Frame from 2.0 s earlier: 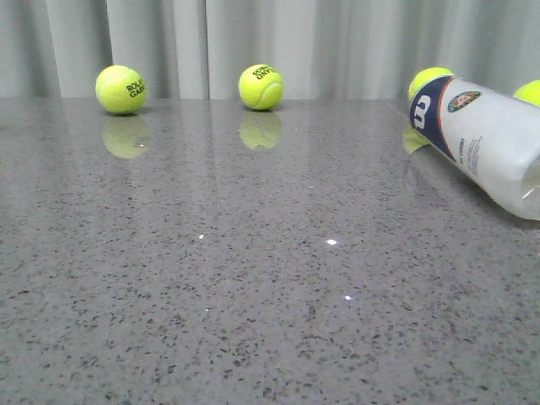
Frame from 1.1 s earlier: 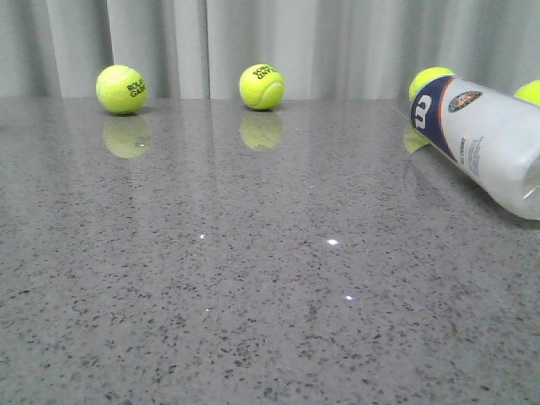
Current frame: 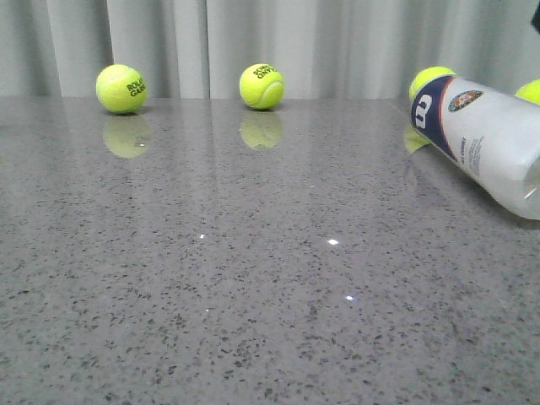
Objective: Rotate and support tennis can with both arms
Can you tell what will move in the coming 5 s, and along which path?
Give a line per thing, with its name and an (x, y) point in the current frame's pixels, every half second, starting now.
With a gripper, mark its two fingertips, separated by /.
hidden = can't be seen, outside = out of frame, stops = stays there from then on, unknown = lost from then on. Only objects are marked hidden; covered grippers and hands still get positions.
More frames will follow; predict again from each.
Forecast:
white and blue tennis can: (484, 142) (498, 142) (452, 83) (405, 78) (356, 109) (315, 137) stops
robot's right gripper: outside (488, 156)/outside (470, 133)/(530, 152) (362, 116)/(363, 100) (330, 168)/(327, 147) (329, 169)/(326, 144) (333, 124)/(329, 102) outside outside outside outside

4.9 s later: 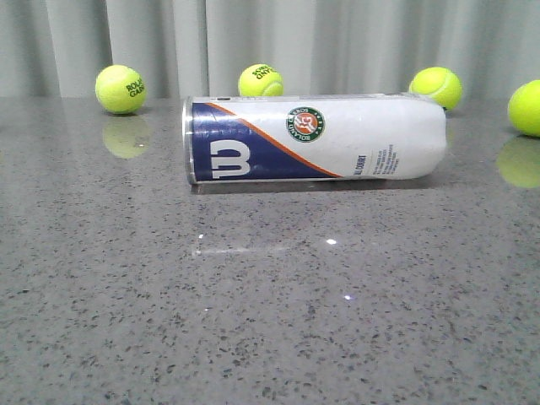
white and blue tennis can: (315, 138) (315, 138) (315, 138) (315, 138) (315, 138) (317, 138) (351, 110) (413, 36) (365, 13) (290, 0) (236, 27)
robot's left gripper: outside outside outside outside outside/(34, 17) (228, 115)/(269, 62) (319, 73)/(338, 22) outside outside outside outside

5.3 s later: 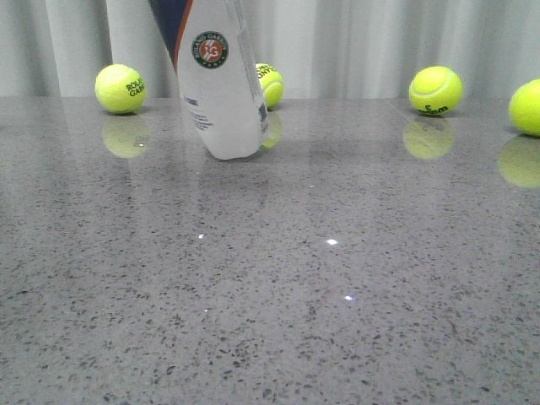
white and blue tennis can: (213, 51) (214, 49) (220, 47) (227, 48) stops

